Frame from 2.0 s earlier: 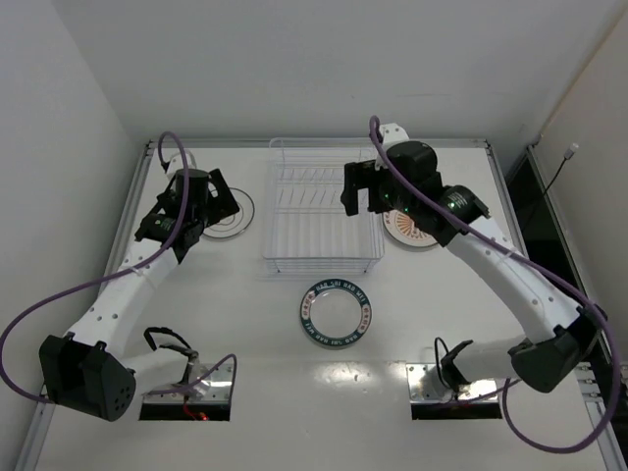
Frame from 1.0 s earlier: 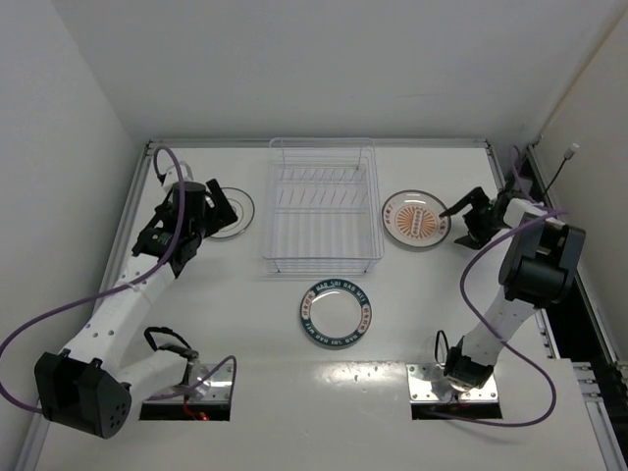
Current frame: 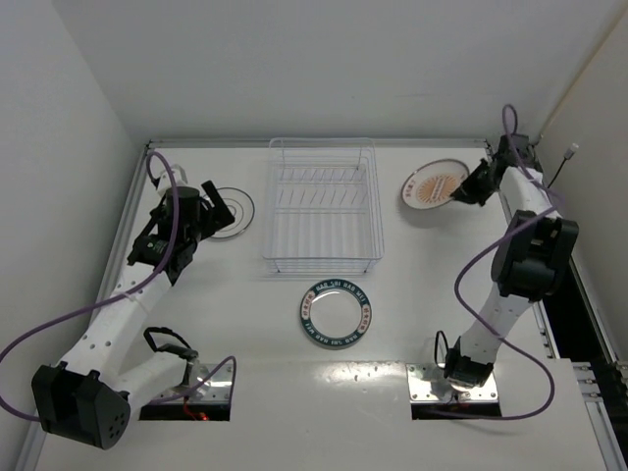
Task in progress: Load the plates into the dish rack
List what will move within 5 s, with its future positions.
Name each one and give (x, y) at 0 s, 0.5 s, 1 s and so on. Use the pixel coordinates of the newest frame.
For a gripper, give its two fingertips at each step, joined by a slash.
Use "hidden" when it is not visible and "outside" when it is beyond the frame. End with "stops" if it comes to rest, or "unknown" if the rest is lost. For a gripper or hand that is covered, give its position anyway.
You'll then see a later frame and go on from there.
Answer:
orange sunburst plate: (436, 184) (387, 167) (375, 158) (374, 161) (359, 171) stops
white plate with thin dark rings: (224, 213) (224, 213) (224, 213) (224, 213) (224, 213) (224, 213) (224, 213) (226, 211) (241, 178) (255, 107) (309, 125)
left gripper: (234, 222)/(202, 237) (234, 224)/(201, 240) (233, 226)/(201, 241) (232, 226)/(201, 241) (230, 224)/(200, 240) (220, 213)/(195, 235) (194, 225)/(180, 265) (211, 208)/(200, 232) (217, 193)/(213, 198) (225, 127)/(221, 133) (274, 141)/(270, 146)
right gripper: (450, 195)/(455, 199) (401, 173)/(406, 177) (381, 161)/(387, 164) (376, 164)/(382, 166) (355, 175)/(362, 176) (364, 163)/(382, 164) (378, 172)/(403, 178) (394, 174)/(420, 179) (385, 174)/(408, 180) (358, 175)/(378, 183) (348, 165)/(362, 173)

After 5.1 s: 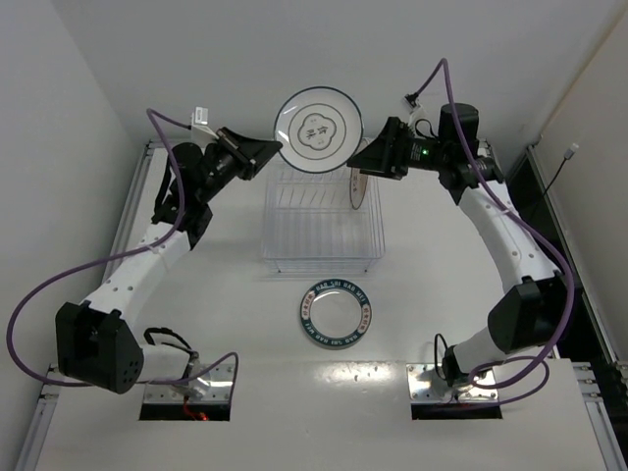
white plate with thin dark rings: (318, 130) (323, 146) (333, 140) (346, 138) (352, 163) (352, 177) stops
green-rimmed plate with lettering: (336, 313) (336, 313) (336, 313) (336, 313) (336, 313) (336, 313) (336, 313) (336, 313) (340, 309) (356, 288) (361, 201)
left gripper: (282, 144)/(278, 149) (285, 154)/(281, 160) (291, 149)/(278, 164) (257, 156)/(231, 182) (256, 160)/(229, 186) (255, 163)/(227, 188) (254, 167)/(225, 191) (254, 173)/(225, 198) (257, 176)/(227, 200) (256, 176)/(225, 201) (253, 171)/(223, 195)
right gripper: (347, 163)/(360, 172) (347, 155)/(362, 164) (354, 154)/(360, 159) (348, 148)/(353, 151) (345, 171)/(352, 172) (351, 191)/(363, 193) (374, 214)/(397, 220) (364, 318)/(382, 335) (361, 312)/(372, 325) (380, 287)/(385, 292) (388, 195)/(394, 198)

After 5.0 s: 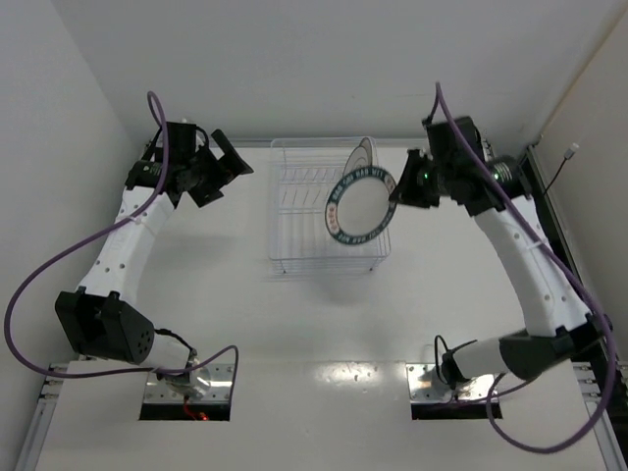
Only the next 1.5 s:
green-rimmed plate with lettering: (361, 205) (359, 141) (347, 169) (341, 177)
right gripper: (390, 198)/(395, 202) (363, 143)/(369, 146) (342, 168)/(348, 170) (334, 177)/(349, 175)

